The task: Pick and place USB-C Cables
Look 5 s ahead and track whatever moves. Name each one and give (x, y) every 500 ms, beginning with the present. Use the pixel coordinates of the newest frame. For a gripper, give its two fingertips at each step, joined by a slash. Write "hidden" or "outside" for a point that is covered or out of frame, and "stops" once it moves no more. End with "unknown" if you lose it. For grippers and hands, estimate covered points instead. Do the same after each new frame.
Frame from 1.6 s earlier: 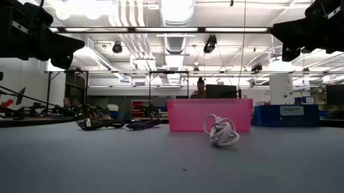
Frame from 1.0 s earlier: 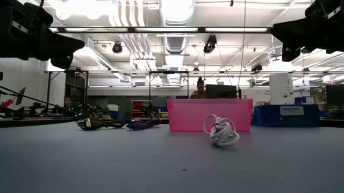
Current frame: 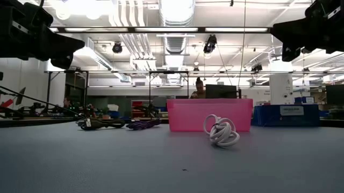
robot's left gripper: (82, 48)/(82, 48) (82, 48)/(82, 48) (82, 48)/(82, 48) (87, 48)/(87, 48) outside outside outside (89, 9)/(89, 9) (107, 10)/(107, 10) (115, 14)/(115, 14) outside
robot's right gripper: (269, 37)/(267, 39) (269, 37)/(267, 39) (269, 36)/(267, 38) (271, 6)/(270, 9) outside/(260, 1) (244, 1)/(244, 3) outside (232, 3)/(234, 5) (218, 4)/(220, 5) (206, 12)/(207, 14) (171, 5)/(172, 8)

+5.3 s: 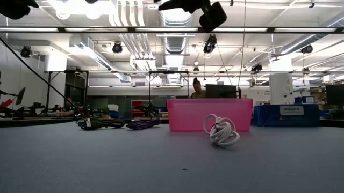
white coiled cable: (221, 131) (221, 131) (221, 131) (221, 131) (221, 131) (219, 123) (215, 110) (212, 97) (203, 61) (194, 58) (189, 62)
robot's right gripper: (156, 2)/(159, 6) (190, 22)/(196, 25) (182, 67)/(189, 68) (200, 89)/(224, 89) (201, 117)/(231, 115) (204, 132)/(229, 131) (209, 134)/(215, 134) (209, 109)/(212, 110) (194, 47)/(196, 48) (186, 54)/(188, 55) (184, 65)/(186, 65)

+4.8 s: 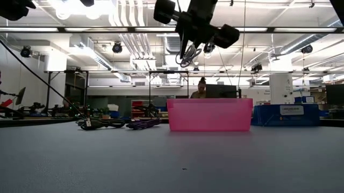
white coiled cable: (189, 55) (189, 72) (190, 89) hidden hidden hidden hidden hidden hidden hidden hidden
robot's left gripper: outside outside outside outside outside outside outside outside (122, 11)/(122, 11) (121, 64)/(121, 64) (135, 76)/(135, 76)
robot's right gripper: (184, 59)/(186, 60) (178, 69)/(179, 69) (185, 87)/(186, 87) (194, 105)/(196, 106) (196, 109)/(197, 109) (196, 111)/(198, 111) (195, 111)/(197, 111) (191, 108)/(199, 109) (185, 63)/(192, 66) (199, 24)/(202, 26) (219, 1)/(219, 2)

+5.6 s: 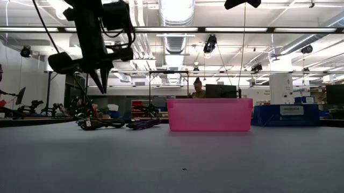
dark teal coiled cable: (86, 123) (86, 123) (86, 123) (86, 123) (85, 123) (85, 123) (85, 117) (111, 81) (137, 46) (163, 10) hidden
robot's left gripper: (104, 90)/(104, 90) (91, 108)/(91, 108) (86, 118)/(91, 117) (82, 126)/(92, 125) (82, 128)/(92, 126) (83, 128)/(86, 127) (89, 122)/(91, 122) (123, 85)/(124, 85) (151, 22)/(151, 21) (162, 1)/outside outside
robot's right gripper: (224, 7)/(224, 8) (223, 9)/(223, 10) (223, 9)/(223, 10) (223, 9)/(223, 10) (223, 9)/(224, 10) (223, 9)/(224, 10) (223, 9)/(224, 10) (222, 6)/(223, 7) outside outside outside

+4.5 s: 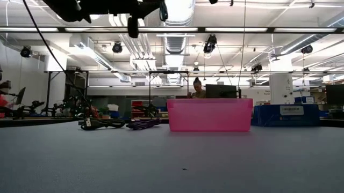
dark teal coiled cable: (163, 10) hidden hidden hidden hidden (197, 7) (192, 19) (194, 36) (200, 54) (200, 71) (205, 90)
robot's left gripper: (162, 1)/outside outside outside outside outside outside (143, 1)/outside outside outside outside outside
robot's right gripper: outside outside outside outside outside (188, 6)/(188, 6) (186, 13)/(187, 13) (194, 40)/(195, 40) (200, 61)/(200, 61) (202, 73)/(203, 73) (206, 87)/(207, 87)

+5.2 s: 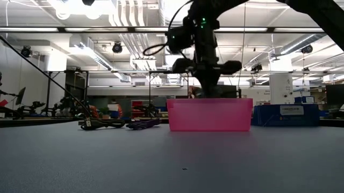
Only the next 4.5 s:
dark teal coiled cable: (207, 98) (213, 113) (215, 119) (215, 121) stops
robot's left gripper: outside outside outside outside outside outside outside (136, 34)/(141, 25) (100, 95)/(109, 92) (97, 112)/(103, 112)
robot's right gripper: (209, 96)/(210, 96) (212, 109)/(213, 109) (214, 115)/(215, 114) (212, 116)/(213, 116) (211, 117)/(213, 117) (209, 117)/(215, 117) (204, 107)/(214, 107) (201, 73)/(208, 75) (205, 50)/(209, 53) (206, 49)/(209, 51)

